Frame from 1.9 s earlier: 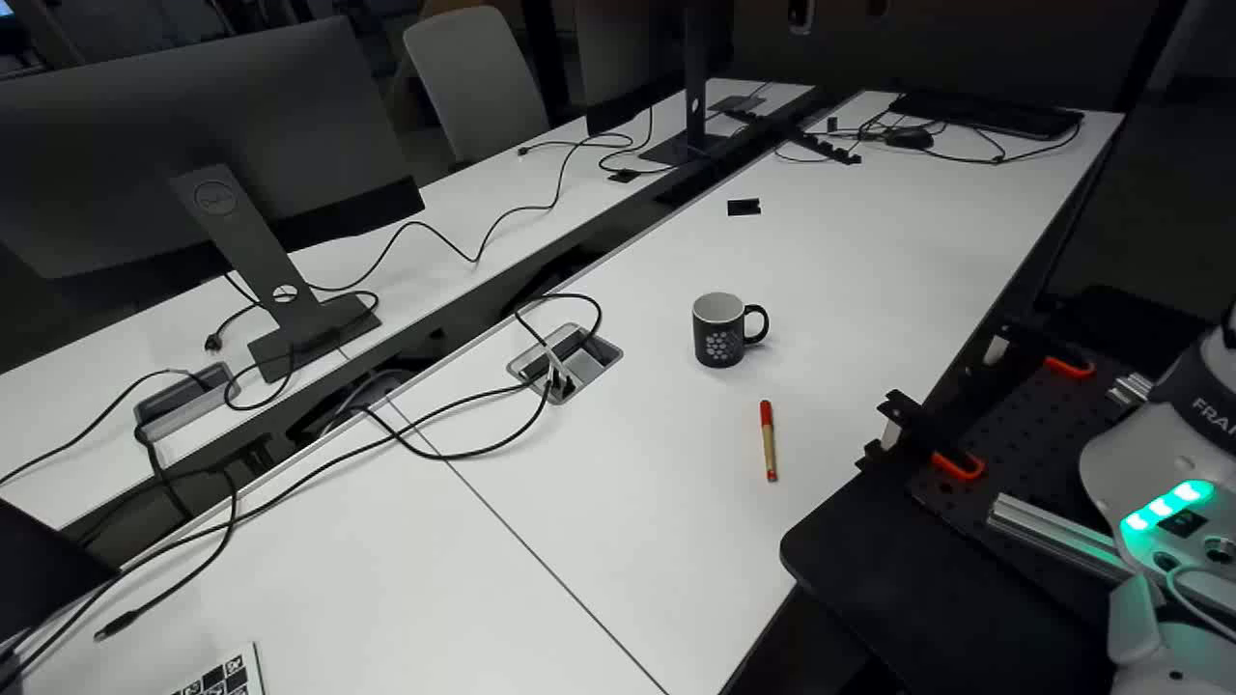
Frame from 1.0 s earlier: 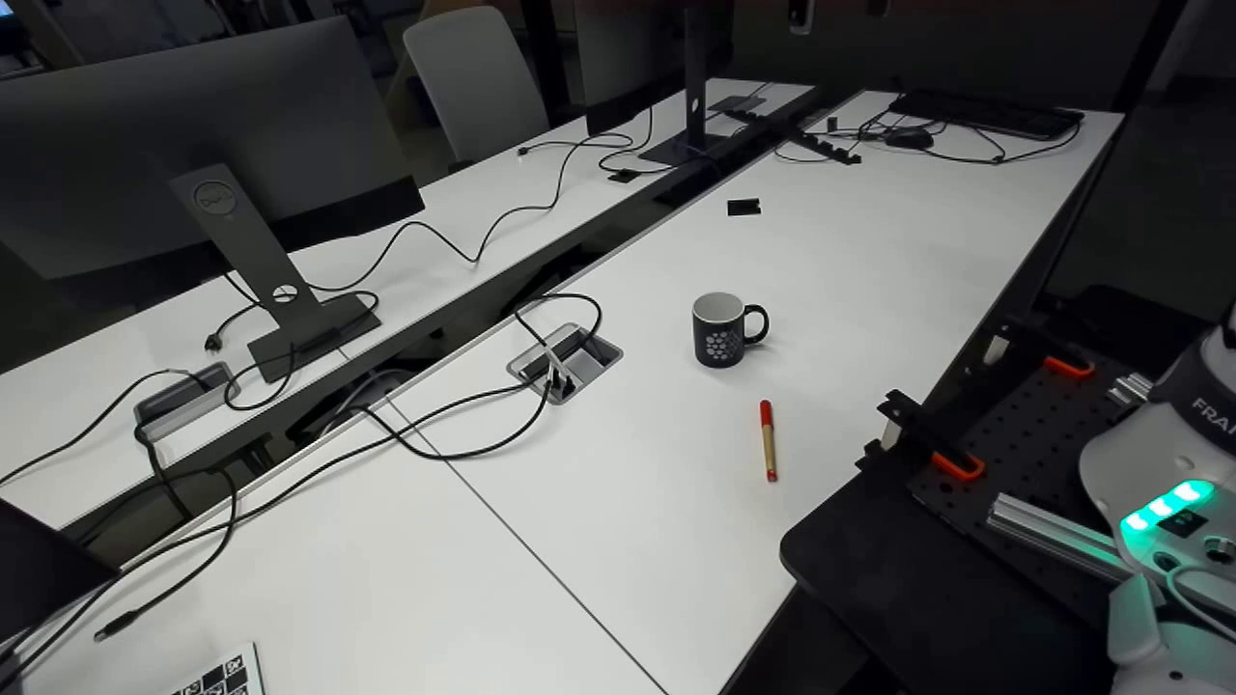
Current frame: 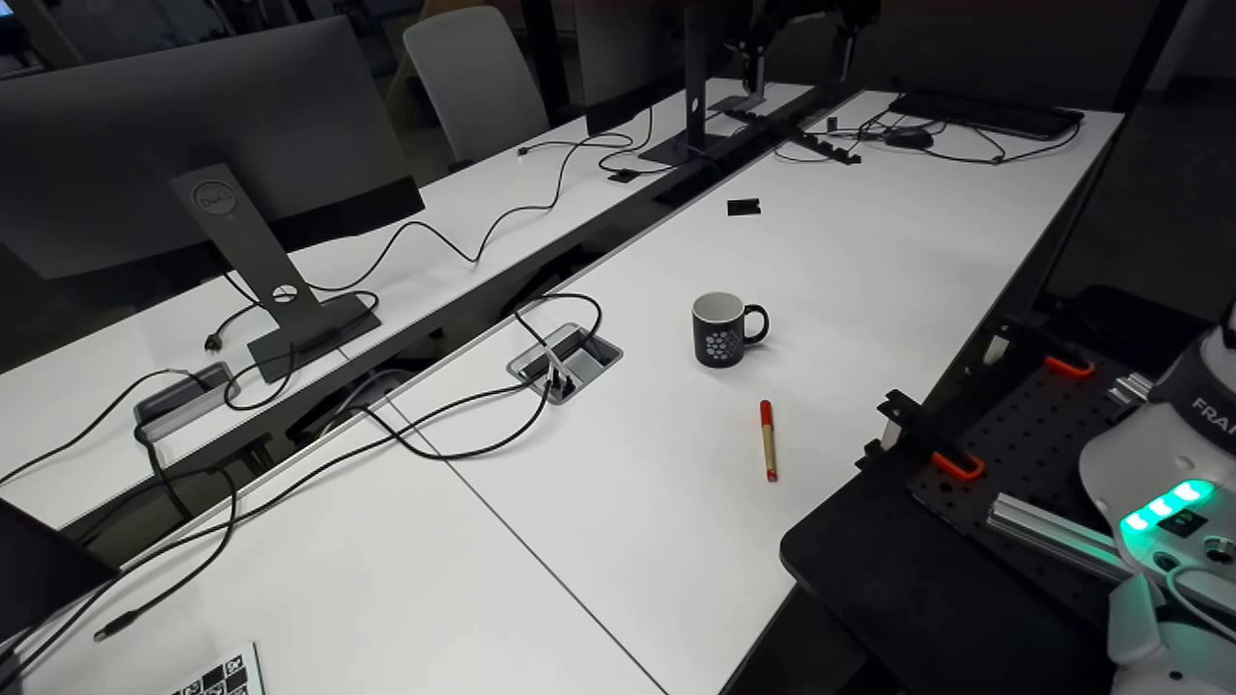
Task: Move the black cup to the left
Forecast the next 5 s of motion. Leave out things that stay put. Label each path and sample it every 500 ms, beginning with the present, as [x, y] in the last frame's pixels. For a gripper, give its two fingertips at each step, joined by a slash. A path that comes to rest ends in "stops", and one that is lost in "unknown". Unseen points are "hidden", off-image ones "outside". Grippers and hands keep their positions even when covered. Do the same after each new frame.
gripper: [833, 78]/[759, 96] [813, 127]/[740, 151] [811, 162]/[739, 184] [807, 191]/[739, 201] [806, 195]/[739, 205] [790, 215]/[724, 224] [783, 268]/[720, 275] [781, 282]/[721, 284] [779, 290]/[722, 291] [778, 293]/[721, 292] [782, 317]/[725, 316]

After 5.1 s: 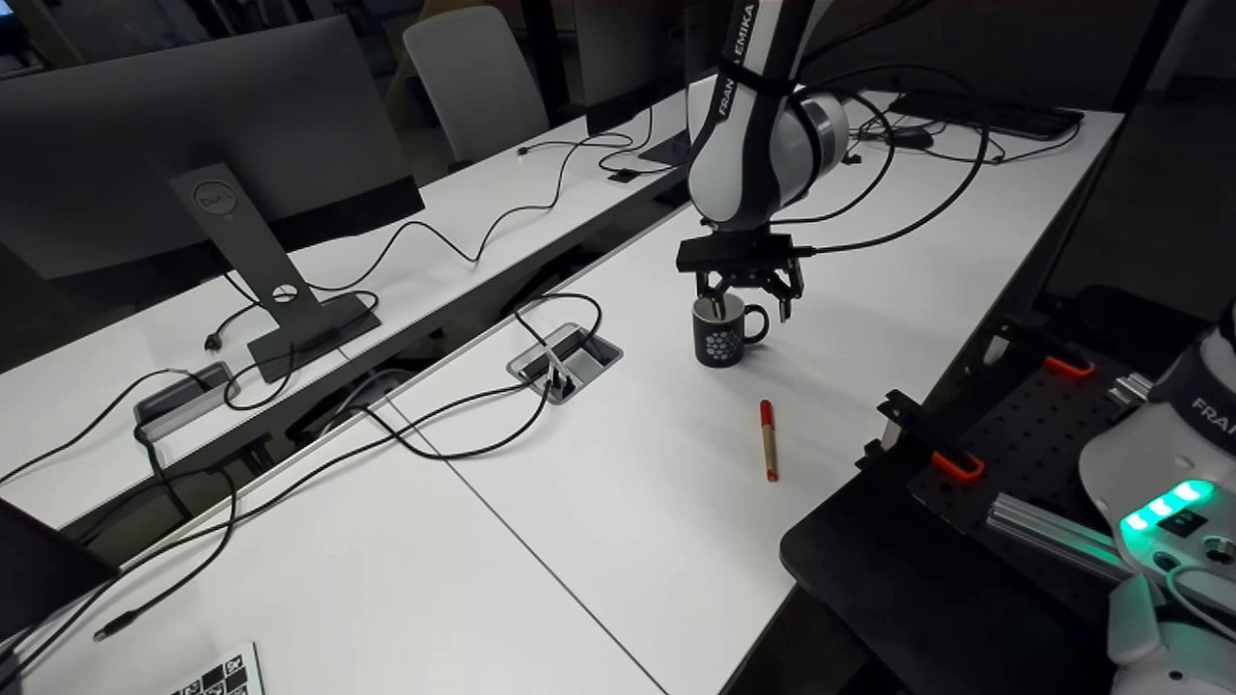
black mug: [722, 330] [722, 330] [718, 334] [717, 338] [701, 339] [683, 340] [650, 345] [639, 368] [633, 395] [626, 421] [646, 424]
gripper: [782, 319]/[725, 318] [775, 326]/[721, 325] [756, 332]/[734, 331] [746, 331]/[739, 331] [740, 329]/[733, 329] [711, 325]/[704, 325] [676, 323]/[669, 325] [659, 358]/[653, 361] [645, 381]/[640, 385] [639, 387]/[635, 392] [656, 388]/[653, 393]

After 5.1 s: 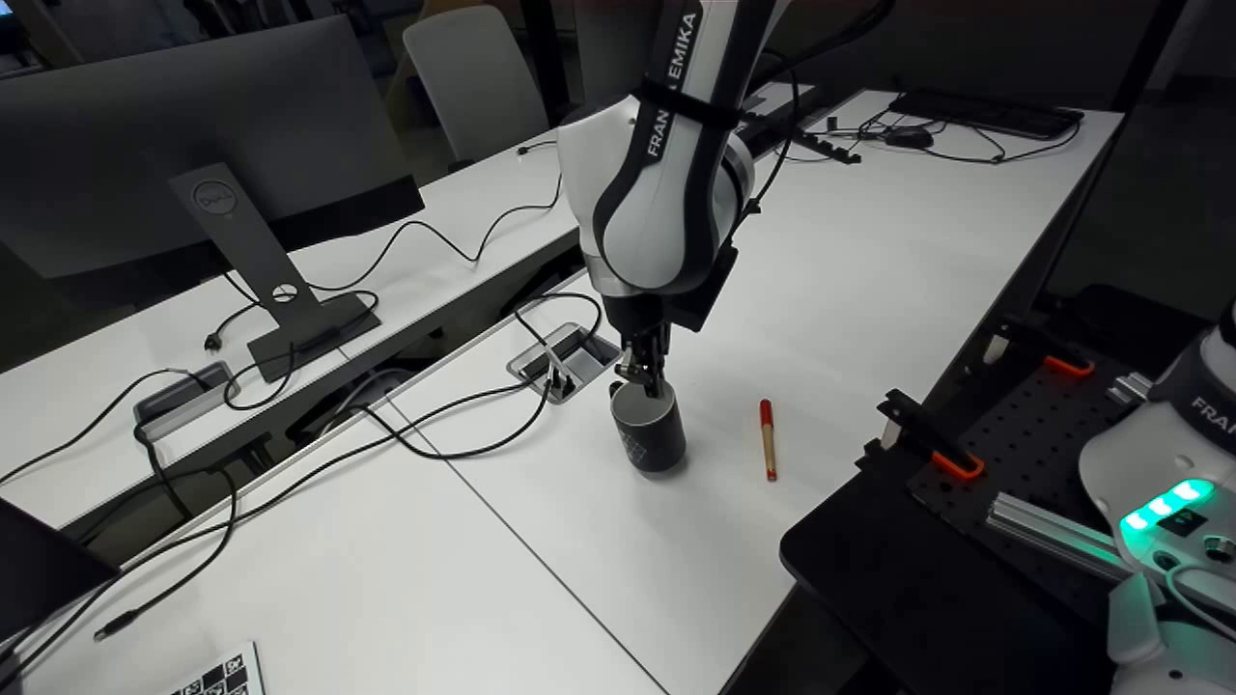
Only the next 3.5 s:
gripper: [658, 389]/[655, 394] [661, 397]/[659, 402] [664, 393]/[657, 408] [665, 374]/[650, 410] [657, 324]/[636, 362] [666, 254]/[631, 285] [700, 213]/[652, 236] [714, 207]/[662, 228]

